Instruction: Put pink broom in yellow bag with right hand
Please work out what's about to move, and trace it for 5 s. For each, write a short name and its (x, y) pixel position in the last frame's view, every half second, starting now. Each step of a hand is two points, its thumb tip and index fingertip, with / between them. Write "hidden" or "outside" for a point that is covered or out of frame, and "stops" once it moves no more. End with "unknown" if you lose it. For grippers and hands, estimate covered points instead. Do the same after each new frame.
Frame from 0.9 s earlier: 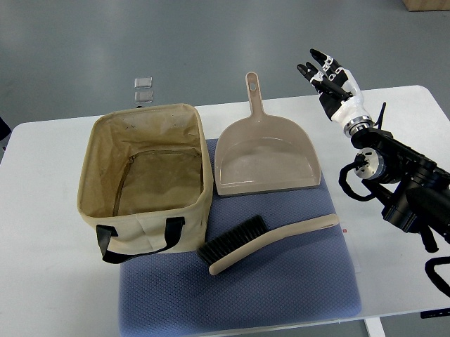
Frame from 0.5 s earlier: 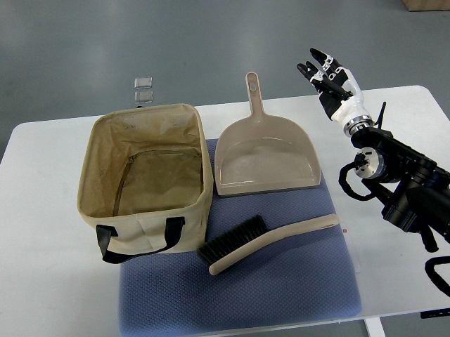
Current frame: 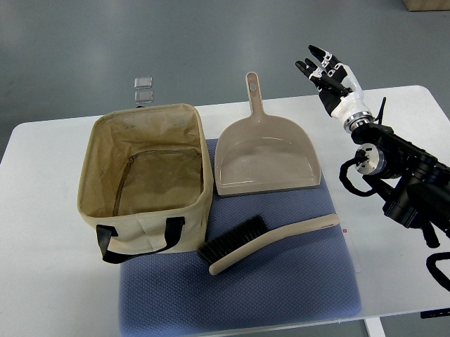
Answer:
pink broom with black bristles: (264, 241) (264, 241) (264, 241) (264, 241) (264, 241) (264, 241) (264, 241) (264, 241) (264, 240) (260, 237) (290, 175)
black and white robot hand: (297, 63)/(309, 47) (292, 65)/(301, 43) (287, 67)/(293, 38) (294, 130)/(282, 104) (307, 203)/(278, 184) (311, 225)/(282, 207) (310, 228)/(282, 209) (306, 237)/(278, 218) (300, 238)/(275, 221) (294, 227)/(279, 217) (325, 167)/(311, 156)

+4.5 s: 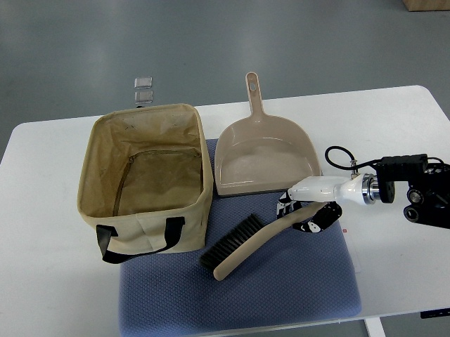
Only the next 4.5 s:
pink broom with black bristles: (260, 237) (291, 172) (322, 108) (317, 82) (266, 104) (214, 126) (176, 144) (165, 151) stops
black and white robot hand: (294, 227)/(279, 217) (326, 165)/(312, 154) (358, 103)/(345, 90) (351, 74)/(338, 62) (297, 88)/(282, 77) (242, 101)/(226, 92) (216, 110)/(194, 96) (241, 104)/(224, 78) (285, 88)/(287, 63) (308, 81)/(320, 62)

